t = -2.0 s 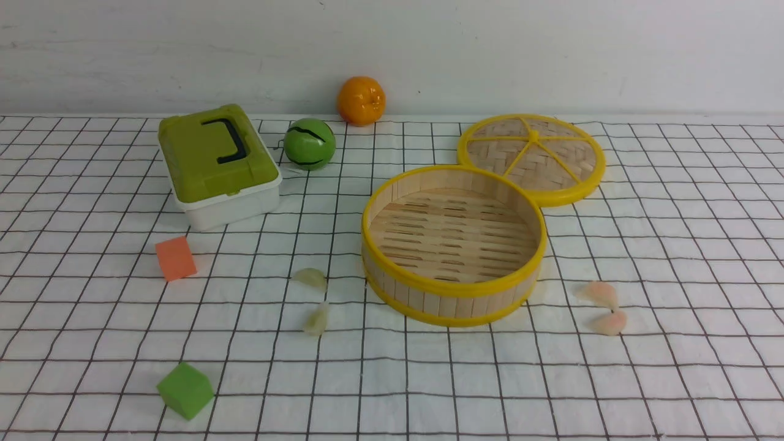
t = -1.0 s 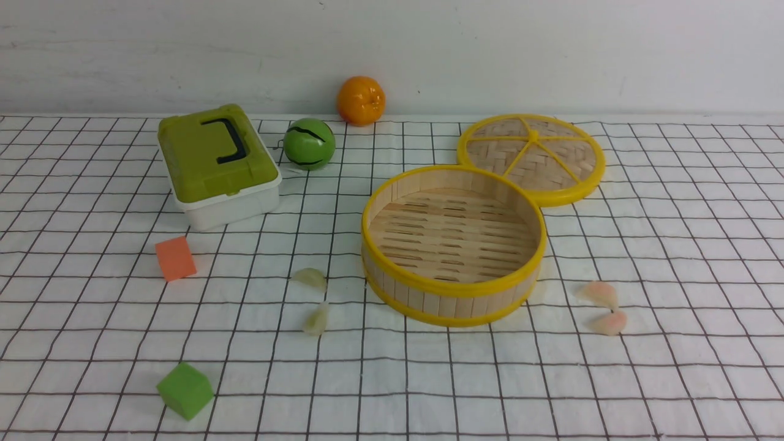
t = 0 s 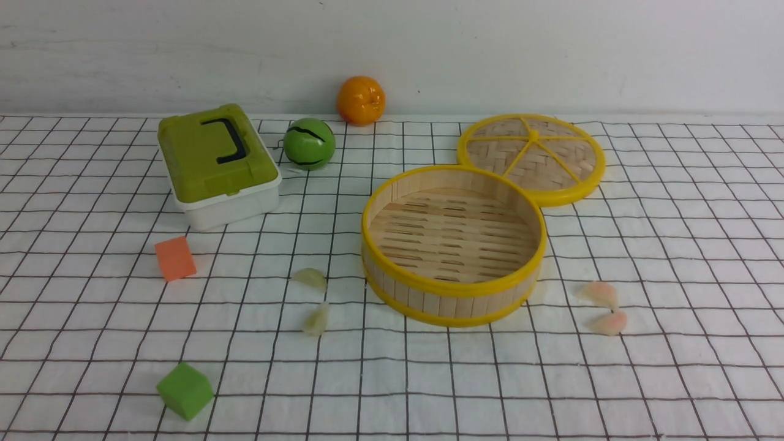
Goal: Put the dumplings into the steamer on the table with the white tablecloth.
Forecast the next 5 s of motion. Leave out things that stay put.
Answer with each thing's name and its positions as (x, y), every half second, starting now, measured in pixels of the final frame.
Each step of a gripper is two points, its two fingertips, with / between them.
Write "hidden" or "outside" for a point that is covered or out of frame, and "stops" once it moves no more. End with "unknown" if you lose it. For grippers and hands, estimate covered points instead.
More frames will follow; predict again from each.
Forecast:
pale green dumpling: (316, 320) (316, 320) (316, 320) (315, 321) (313, 322) (298, 320) (312, 316) stops
robot's left gripper: outside outside (37, 194)/(37, 194) (310, 285)/(312, 285) (309, 301)/(338, 304) (303, 292)/(316, 295) (414, 175)/(414, 175) (284, 218)/(292, 217) (291, 266)/(327, 253) (307, 271)/(319, 268) (305, 257)/(317, 256)
robot's right gripper: outside outside outside (735, 415)/(737, 414) (718, 407)/(721, 406) (716, 398)/(721, 396) (715, 397)/(721, 394) (712, 393)/(720, 391) (707, 394)/(715, 392) (700, 394)/(710, 392) (700, 395)/(711, 391)

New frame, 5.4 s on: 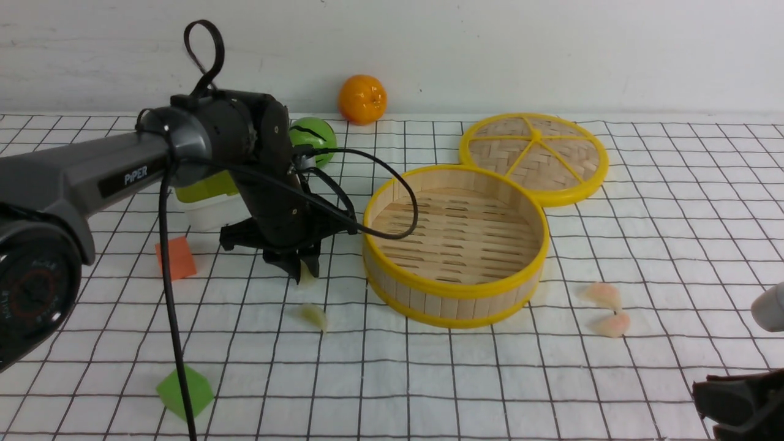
pale green dumpling: (306, 274) (306, 274) (359, 214) (407, 174) (410, 220) (410, 232) stops
pale green dumpling: (312, 316) (312, 316) (312, 316) (312, 316) (312, 316) (312, 316) (312, 316) (312, 314) (312, 309) (301, 262) (413, 200)
robot's left gripper: (306, 266)/(317, 264) (300, 270)/(326, 268) (314, 232)/(329, 230) (434, 184)/(450, 182) (407, 217)/(422, 217) (396, 163)/(428, 161) (303, 197)/(336, 201) (302, 278)/(337, 269) (312, 304)/(327, 300) (301, 259)/(315, 258) (415, 174)/(426, 173)

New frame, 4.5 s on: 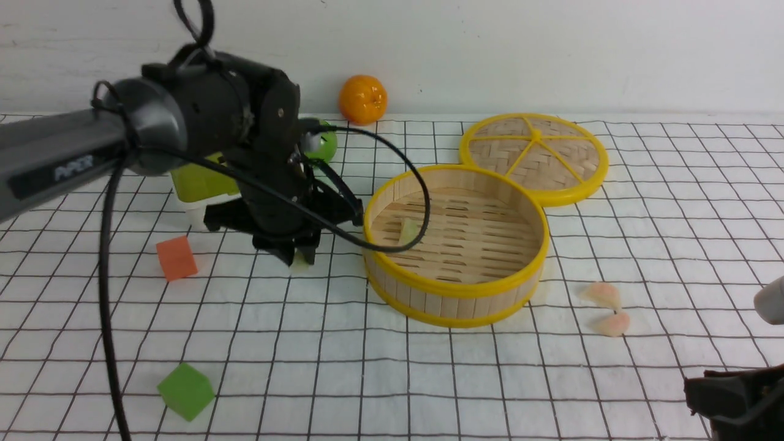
pale green dumpling: (300, 258) (421, 196) (450, 234) stops
pink dumpling: (600, 294) (600, 294) (600, 294) (600, 294) (600, 294) (600, 294) (603, 295) (605, 296) (625, 283) (520, 261) (479, 247)
robot's left gripper: (301, 252)/(315, 252) (424, 175)/(436, 174) (454, 213)/(465, 214) (447, 221)/(469, 223) (441, 80)/(468, 83) (194, 97)/(194, 97) (59, 377)/(59, 377) (88, 411)/(88, 411) (91, 399)/(91, 399) (100, 386)/(100, 386) (103, 385)/(103, 385)
robot's right gripper: (690, 391)/(708, 387) (690, 390)/(708, 386) (692, 390)/(712, 384) (692, 390)/(713, 384) (694, 401)/(715, 394) (630, 284)/(673, 272) (593, 291)/(629, 278) (582, 298)/(607, 288) (603, 273)/(616, 268) (476, 217)/(488, 215) (470, 223)/(483, 223)

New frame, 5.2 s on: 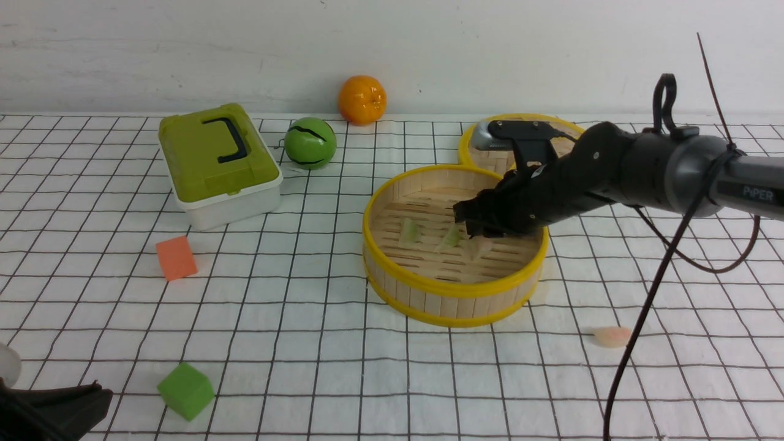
pink dumpling: (611, 336) (611, 336) (611, 337) (608, 342) (609, 350) (603, 340) (598, 306) (584, 269) (561, 285) (555, 288) hidden
robot's left gripper: (103, 385)/(103, 385) (111, 391)/(111, 391) (122, 382)/(122, 382) (122, 385)/(122, 385) (120, 387)/(121, 387) (120, 386)/(122, 388) (119, 386)/(122, 388) (122, 380)/(126, 382) stops
robot's right gripper: (468, 227)/(484, 227) (520, 167)/(559, 166) (601, 333)/(640, 328) (594, 342)/(617, 316) (583, 336)/(592, 331) (578, 321)/(588, 318) (575, 306)/(585, 304) (525, 180)/(526, 180) (581, 205)/(582, 204) (560, 283)/(581, 269) (555, 296)/(566, 290)

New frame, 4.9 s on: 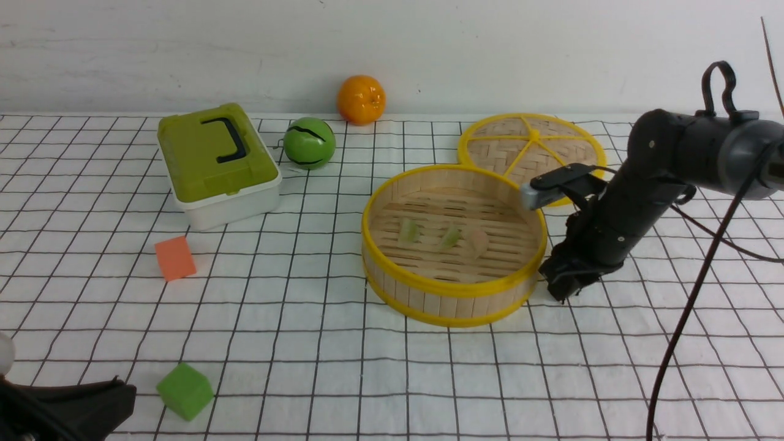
pink dumpling: hidden (592, 261) hidden hidden (495, 232) stops
robot's right gripper: (554, 296)/(566, 290) (585, 273)/(598, 267) (487, 232)/(501, 231) (490, 236)/(508, 236) (490, 210)/(520, 211) (541, 170)/(541, 170) outside outside outside outside outside

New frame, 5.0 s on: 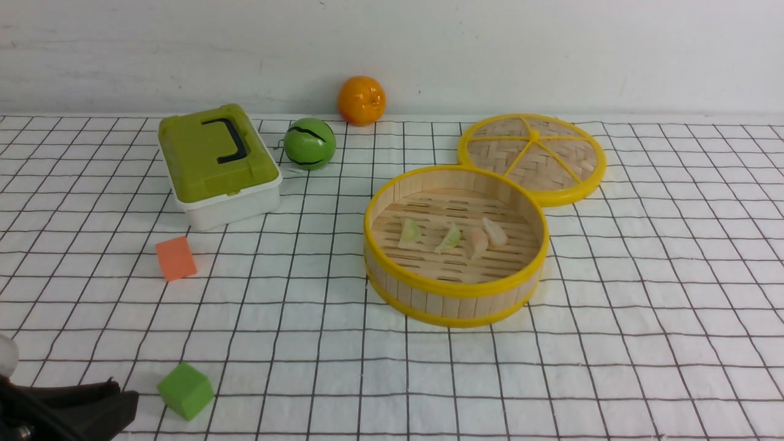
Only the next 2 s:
robot's left gripper: (117, 380)/(132, 388) (51, 423)/(64, 428) outside outside outside

